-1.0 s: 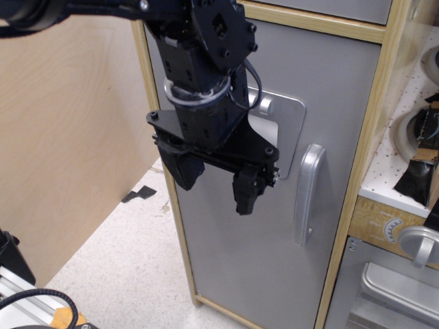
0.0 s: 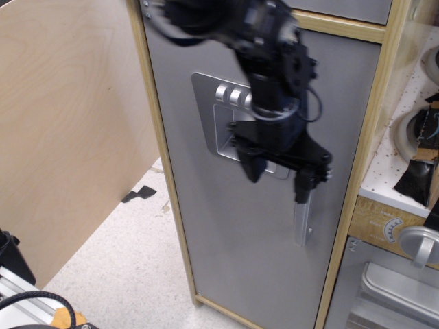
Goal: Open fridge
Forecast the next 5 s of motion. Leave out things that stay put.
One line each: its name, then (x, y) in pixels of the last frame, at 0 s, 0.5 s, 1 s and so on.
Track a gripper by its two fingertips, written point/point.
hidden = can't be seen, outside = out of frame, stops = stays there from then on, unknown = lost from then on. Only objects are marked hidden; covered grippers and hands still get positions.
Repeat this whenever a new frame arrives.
grey toy fridge door: (255, 164) (255, 164) (255, 164) (248, 173) (229, 186) (232, 185) (235, 183) (235, 183) (230, 186) (203, 195) (162, 202)
black robot gripper: (254, 182)/(301, 202) (278, 174)/(322, 192) (294, 177)/(318, 185) (273, 198)/(297, 207) (233, 234)/(272, 247) (267, 247)/(322, 274) (333, 239)/(386, 276) (345, 197)/(392, 231) (318, 211)/(365, 247) (259, 231)/(309, 271) (184, 218)/(222, 251)

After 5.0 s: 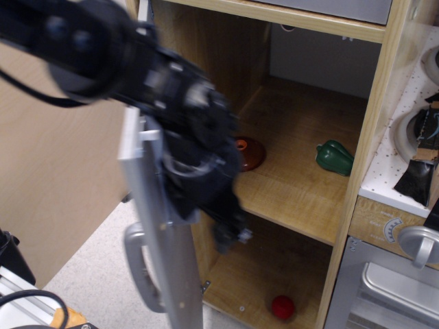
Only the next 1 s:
grey toy fridge door: (162, 202) (120, 192) (108, 186)
black robot gripper: (184, 218)/(222, 251) (154, 202)/(186, 231) (138, 194)/(170, 222)

